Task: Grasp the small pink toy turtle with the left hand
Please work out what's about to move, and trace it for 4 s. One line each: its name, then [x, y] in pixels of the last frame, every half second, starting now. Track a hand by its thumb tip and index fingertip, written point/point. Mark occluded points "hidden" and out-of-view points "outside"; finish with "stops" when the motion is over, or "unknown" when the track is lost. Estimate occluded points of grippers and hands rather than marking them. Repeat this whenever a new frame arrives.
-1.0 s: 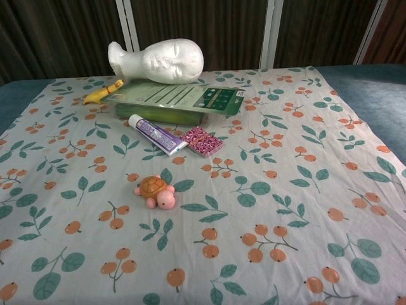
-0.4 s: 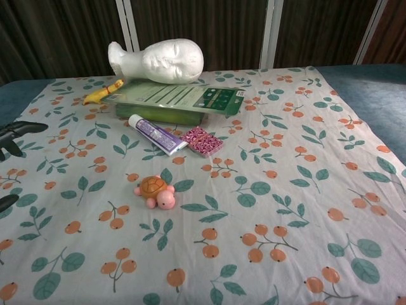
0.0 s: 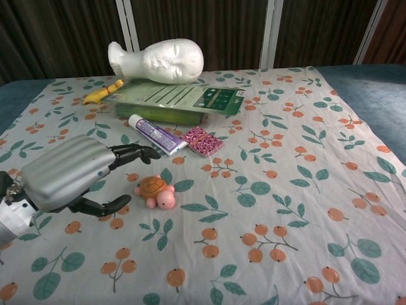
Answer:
pink toy turtle: [155, 192] [157, 188] [149, 182] stops
left robot hand: [130, 197]/[160, 157] [153, 192]/[175, 169] [154, 185]/[159, 174] [155, 187]/[168, 170] [152, 186]/[160, 175] [154, 186]/[157, 177] [151, 187]/[175, 152] [107, 185]/[135, 125] outside

